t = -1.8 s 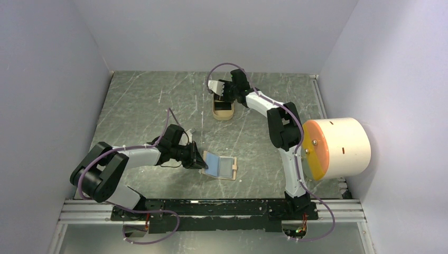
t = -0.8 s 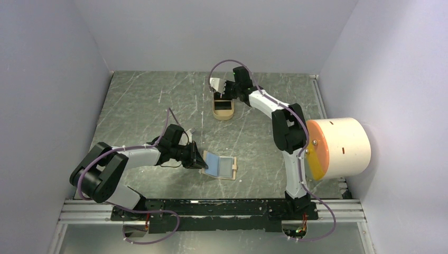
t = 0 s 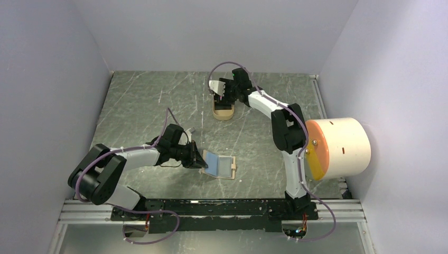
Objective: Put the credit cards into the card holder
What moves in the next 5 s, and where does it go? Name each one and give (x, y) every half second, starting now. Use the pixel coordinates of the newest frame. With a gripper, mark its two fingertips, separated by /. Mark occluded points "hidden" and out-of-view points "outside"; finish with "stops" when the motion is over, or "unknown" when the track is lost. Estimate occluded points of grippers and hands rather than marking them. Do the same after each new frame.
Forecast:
black credit card: hidden hidden hidden hidden hidden hidden (219, 98) (220, 126) (220, 145) (220, 149) (221, 154)
robot's right gripper: (224, 99)/(225, 87) (223, 97)/(224, 87) (223, 96)/(223, 87) (223, 94)/(224, 88) (224, 93)/(224, 91) (225, 96)/(225, 96) (222, 98)/(223, 97) (223, 121)/(223, 121) (221, 147)/(221, 147) (221, 150)/(221, 150) (221, 153)/(221, 153)

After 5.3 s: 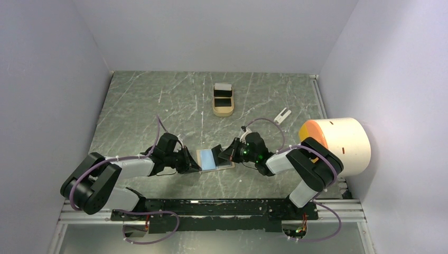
black credit card: (219, 155) (218, 156) (217, 157) (217, 157) (218, 158) (215, 158) (213, 159) (210, 159) (209, 159) (209, 157) (211, 155)
robot's right gripper: (219, 155)/(219, 155) (220, 158)/(220, 158) (217, 158)/(217, 158) (214, 159)/(217, 160) (217, 156)/(222, 157) (215, 157)/(220, 158) (213, 159)/(219, 159) (210, 160)/(215, 159) (211, 160)/(215, 160) (213, 158)/(220, 158) (212, 157)/(217, 156)

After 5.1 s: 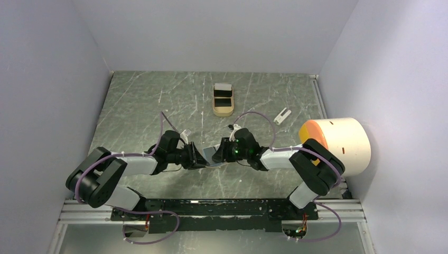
robot's left gripper: (207, 165)/(209, 164) (209, 164)/(209, 164) (208, 165)/(208, 165) (206, 166)/(208, 165) (209, 160)/(211, 160) (210, 159)/(212, 158) (213, 157)/(213, 157) (208, 160)/(209, 159) (212, 162)/(213, 161) (214, 163)/(215, 163) (215, 164)/(216, 163)

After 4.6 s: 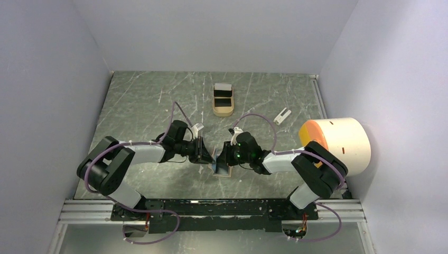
robot's left gripper: (214, 163)/(215, 163) (215, 164)/(217, 163) (216, 165)/(217, 164) (217, 164)/(217, 164) (217, 164)/(217, 164) (215, 163)/(215, 163) (207, 164)/(209, 163) (202, 162)/(205, 160) (204, 163)/(205, 162) stops
robot's right gripper: (216, 160)/(219, 160) (216, 160)/(219, 160) (216, 160)/(219, 160) (216, 160)/(219, 160) (220, 158)/(226, 157) (223, 152)/(229, 151) (217, 138)/(225, 135) (220, 100)/(230, 94) (223, 96)/(229, 86) (224, 96)/(227, 85) (225, 93)/(227, 83)

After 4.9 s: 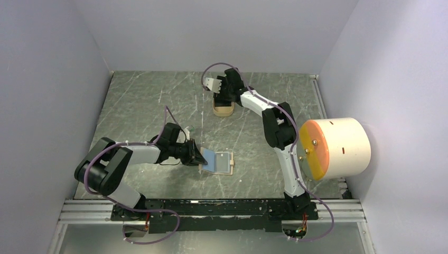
black credit card: hidden hidden hidden hidden (221, 87) (221, 111) (221, 134) (220, 145) (219, 150) (220, 154) (218, 154)
robot's right gripper: (225, 94)/(227, 83) (225, 90)/(226, 84) (225, 88)/(226, 87) (226, 89)/(226, 88) (226, 91)/(226, 91) (225, 114)/(225, 114) (225, 140)/(225, 140) (223, 147)/(223, 147) (222, 154)/(222, 154) (221, 157)/(221, 157) (220, 157)/(221, 157)

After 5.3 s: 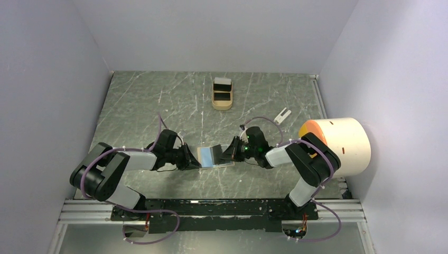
robot's left gripper: (201, 166)/(201, 166) (201, 166)/(201, 166) (201, 166)/(201, 166) (201, 166)/(201, 166) (201, 165)/(201, 165) (201, 164)/(203, 162) (203, 161)/(206, 159) (206, 159)/(206, 159) (208, 156)/(208, 156) (206, 161)/(207, 160) (207, 160)/(208, 159)
robot's right gripper: (220, 157)/(220, 157) (221, 154)/(225, 154) (216, 157)/(219, 156) (215, 156)/(220, 156) (211, 155)/(216, 155) (211, 157)/(216, 157) (217, 151)/(222, 151) (222, 152)/(226, 152) (217, 156)/(221, 156) stops

